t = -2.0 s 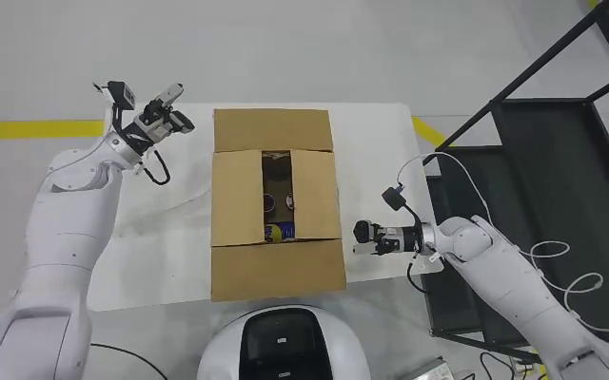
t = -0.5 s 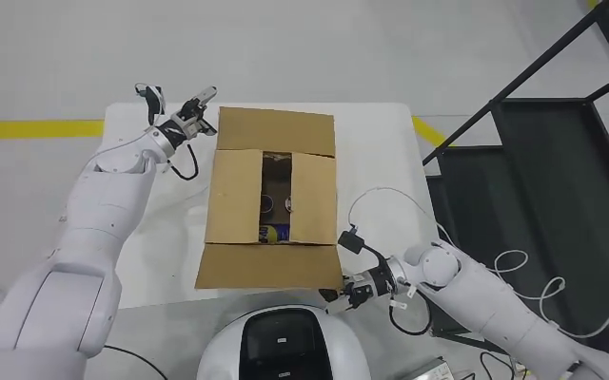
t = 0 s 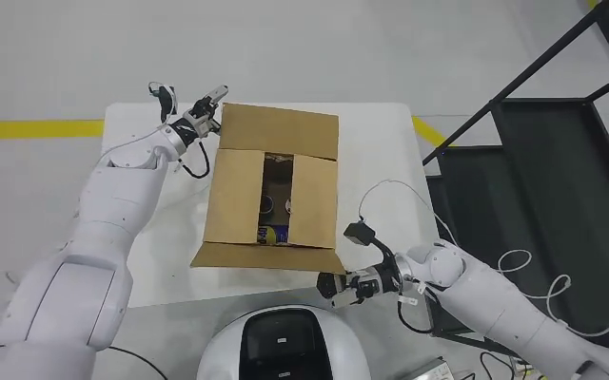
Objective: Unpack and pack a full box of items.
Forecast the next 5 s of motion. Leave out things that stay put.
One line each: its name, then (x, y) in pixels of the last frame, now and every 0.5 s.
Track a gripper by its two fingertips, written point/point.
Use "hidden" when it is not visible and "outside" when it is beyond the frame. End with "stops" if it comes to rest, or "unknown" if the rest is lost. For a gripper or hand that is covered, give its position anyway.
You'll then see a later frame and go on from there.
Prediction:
robot's left gripper: (225, 122)/(225, 86) (221, 121)/(211, 84) (223, 127)/(201, 95) (225, 158)/(210, 132) (221, 166)/(208, 144) (205, 159)/(179, 138) (195, 154)/(161, 134) (195, 154)/(161, 134) (191, 159)/(154, 139) (181, 196)/(139, 184) (181, 197)/(139, 186)
robot's right gripper: (337, 304)/(316, 285) (354, 253)/(333, 239) (335, 243)/(327, 229) (334, 234)/(328, 219) (330, 199)/(329, 199) (318, 184)/(322, 191) (312, 185)/(317, 192) stops

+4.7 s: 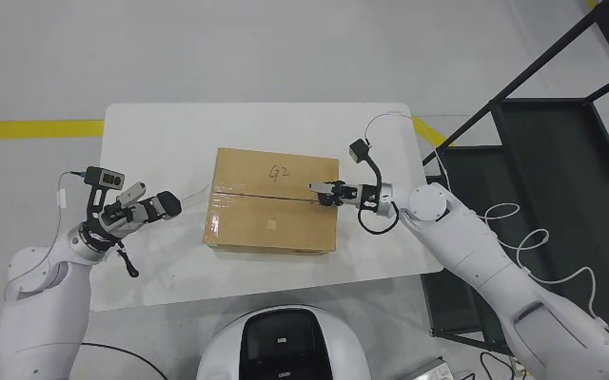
clear packing tape strip: (160, 211) (160, 211) (160, 211) (160, 211) (160, 211) (160, 211) (160, 210) (160, 208) (158, 202) (167, 190) (188, 182)
robot's left gripper: (181, 197)/(139, 186) (182, 198)/(141, 186) (166, 225)/(118, 206) (164, 224)/(116, 206) (173, 224)/(131, 201) (180, 226)/(143, 205) (178, 216)/(147, 195) (177, 209)/(155, 193) (165, 198)/(159, 194) (167, 184)/(166, 184) (207, 173)/(207, 173)

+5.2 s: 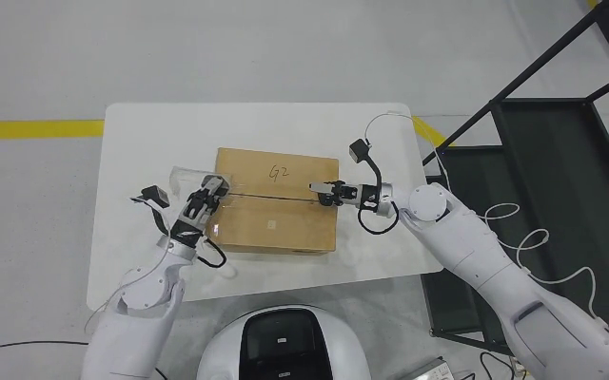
cardboard box: (273, 200) (273, 200) (280, 201) (283, 204) (286, 206) (289, 207) (290, 207) (290, 207) (294, 207) (301, 207) (304, 206)
clear packing tape strip: (199, 180) (209, 182) (224, 185) (228, 189) (232, 192) (238, 194) (243, 193) (245, 193) (251, 193) (262, 190) (270, 186)
robot's left gripper: (220, 175)/(220, 175) (231, 181)/(231, 181) (246, 181)/(246, 181) (255, 187)/(255, 187) (250, 185)/(250, 185) (255, 196)/(256, 196) (263, 195)/(267, 195) (252, 196)/(281, 196) (266, 194)/(288, 195) (284, 191)/(305, 197) (290, 182)/(316, 205)
robot's right gripper: (312, 185)/(317, 192) (331, 188)/(322, 195) (364, 192)/(342, 198) (370, 194)/(346, 201) (370, 193)/(346, 201) (368, 191)/(347, 200) (375, 189)/(352, 198) (384, 186)/(359, 195) (421, 179)/(390, 187) stops

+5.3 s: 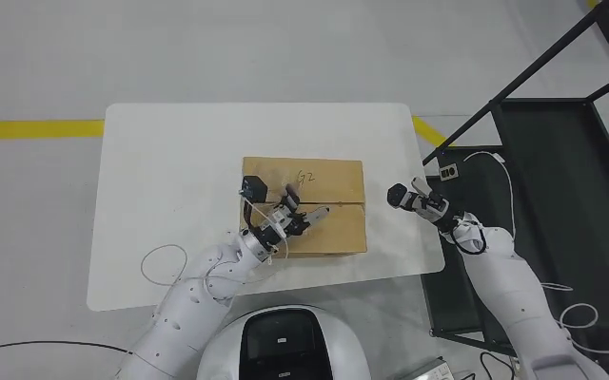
robot's left gripper: (299, 187)/(329, 212) (308, 193)/(340, 217) (314, 192)/(335, 222) (306, 200)/(333, 217) (306, 206)/(320, 217) (257, 180)/(257, 202) (244, 177)/(260, 196) (273, 168)/(313, 199) (278, 159)/(322, 193) (269, 156)/(318, 185) (289, 182)/(337, 213)
robot's right gripper: (417, 180)/(387, 189) (426, 178)/(394, 187) (441, 178)/(407, 184) (436, 176)/(405, 183) (432, 174)/(402, 182) (411, 176)/(388, 181) (396, 181)/(380, 183) (390, 183)/(376, 187) (385, 183)/(371, 187) (398, 175)/(381, 181) (439, 175)/(411, 182)

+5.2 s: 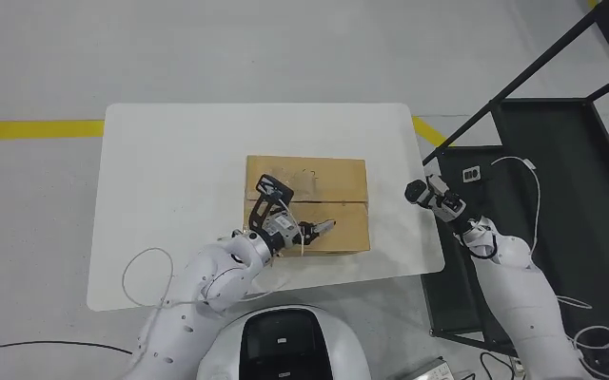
clear packing tape strip: (285, 185) (285, 185) (285, 184) (286, 181) (289, 180) (294, 184) (300, 185) (304, 185) stops
robot's left gripper: (292, 195)/(337, 226) (297, 188)/(336, 210) (298, 185)/(336, 201) (302, 179)/(340, 195) (292, 169)/(335, 188) (298, 170)/(346, 190) (309, 166)/(332, 175) (329, 175)/(329, 176) stops
robot's right gripper: (434, 176)/(406, 184) (435, 177)/(407, 186) (434, 175)/(406, 185) (434, 175)/(406, 185) (431, 175)/(405, 186) (432, 175)/(406, 186) (431, 175)/(405, 186) (437, 176)/(408, 187) (426, 185)/(404, 203) (402, 195)/(399, 199) (381, 210)/(381, 210)

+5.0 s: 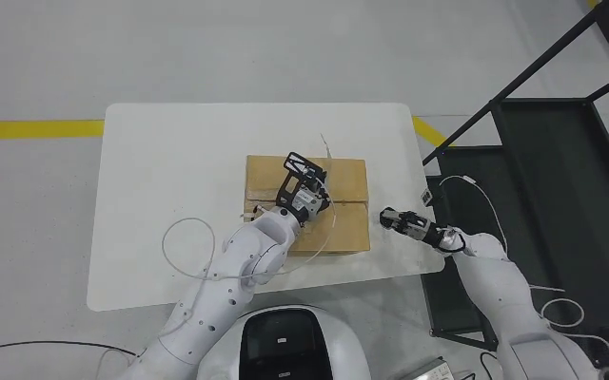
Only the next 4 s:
cardboard box: (306, 205) (301, 204) (294, 201) stops
clear packing tape strip: (306, 185) (304, 185) (298, 187) (290, 188) (289, 188) (293, 190) (294, 196) stops
robot's left gripper: (329, 178)/(330, 178) (328, 179)/(328, 179) (324, 184)/(324, 184) (321, 188)/(321, 188) (318, 193)/(318, 194) (312, 187)/(331, 200) (313, 186)/(356, 222) (331, 193)/(369, 230) (270, 168)/(318, 200)
robot's right gripper: (381, 210)/(381, 210) (353, 221)/(353, 221) (344, 222)/(344, 222) (341, 221)/(341, 221) (340, 220)/(340, 220) (342, 219)/(342, 219) (345, 215)/(345, 216) (348, 213)/(348, 213) (358, 204)/(358, 205)

